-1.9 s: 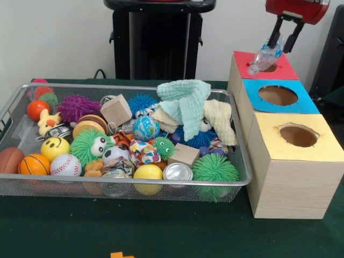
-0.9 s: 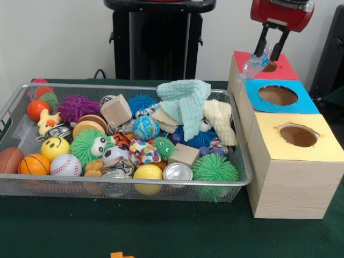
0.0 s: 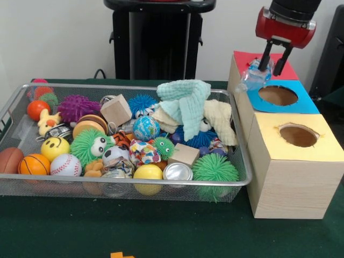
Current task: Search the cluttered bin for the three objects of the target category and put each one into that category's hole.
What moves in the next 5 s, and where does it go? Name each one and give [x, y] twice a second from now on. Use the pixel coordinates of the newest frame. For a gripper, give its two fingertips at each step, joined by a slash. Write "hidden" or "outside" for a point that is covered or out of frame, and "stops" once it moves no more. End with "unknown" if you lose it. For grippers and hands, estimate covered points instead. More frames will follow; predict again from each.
crushed clear plastic bottle: [254, 76] [257, 78] [259, 78] [266, 81] [270, 82] [270, 82] [270, 84] [273, 88] stops
gripper: [268, 72]/[262, 70] [272, 77]/[266, 75] [274, 80]/[268, 78] [275, 83]/[274, 83] [279, 89]/[279, 89] [279, 90]/[279, 90] [279, 86]/[279, 86] [286, 46]/[286, 46] [278, 29]/[278, 29] [267, 31]/[267, 31] [257, 40]/[257, 40]

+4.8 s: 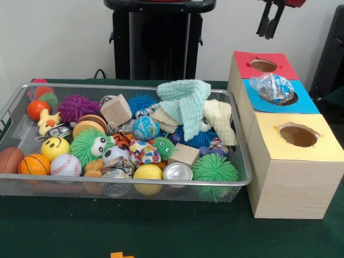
gripper: [261, 35]/[261, 35] [245, 55]/[245, 55] [231, 71]/[231, 71] [230, 72]/[230, 72] [232, 66]/[232, 66] [207, 73]/[207, 73] [199, 84]/[199, 84] [216, 87]/[216, 87] [229, 86]/[229, 86] [233, 86]/[233, 86] [237, 86]/[237, 86]

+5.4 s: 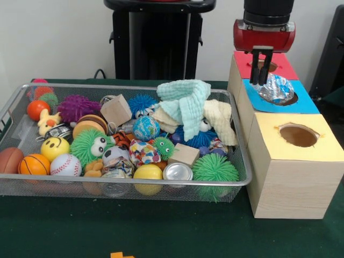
gripper: [255, 84]/[255, 84] [259, 85]/[259, 85] [243, 90]/[243, 90] [237, 88]/[237, 88] [228, 77]/[228, 77] [218, 67]/[218, 67] [210, 53]/[210, 53] [215, 42]/[215, 42] [226, 38]/[226, 38] [231, 38]/[231, 38] [230, 40]/[230, 40]

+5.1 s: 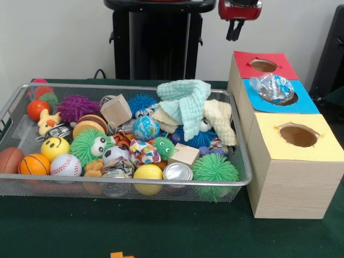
gripper: [230, 40]/[230, 40] [238, 42]/[238, 42] [240, 40]/[240, 40] [238, 40]/[238, 40] [226, 40]/[226, 40] [221, 44]/[221, 44] [222, 53]/[222, 53] [224, 54]/[224, 54] [226, 36]/[226, 36] [232, 37]/[232, 37] [246, 39]/[246, 39]

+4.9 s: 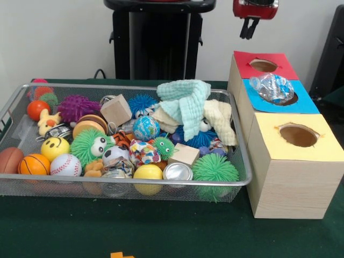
gripper: [243, 39]/[243, 39] [252, 44]/[252, 44] [255, 54]/[255, 54] [261, 65]/[261, 65] [272, 72]/[272, 72] [280, 60]/[280, 60] [282, 48]/[282, 48] [280, 46]/[280, 46] [294, 52]/[294, 52] [310, 63]/[310, 63] [298, 83]/[298, 83]

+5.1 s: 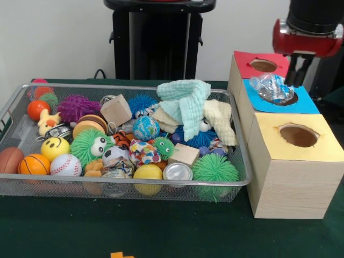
gripper: [291, 86]/[291, 86] [249, 95]/[249, 95] [245, 97]/[245, 97] [246, 100]/[246, 100] [226, 101]/[226, 101] [209, 97]/[209, 97] [211, 88]/[211, 88] [220, 73]/[220, 73] [230, 70]/[230, 70] [250, 82]/[250, 82] [252, 86]/[252, 86]

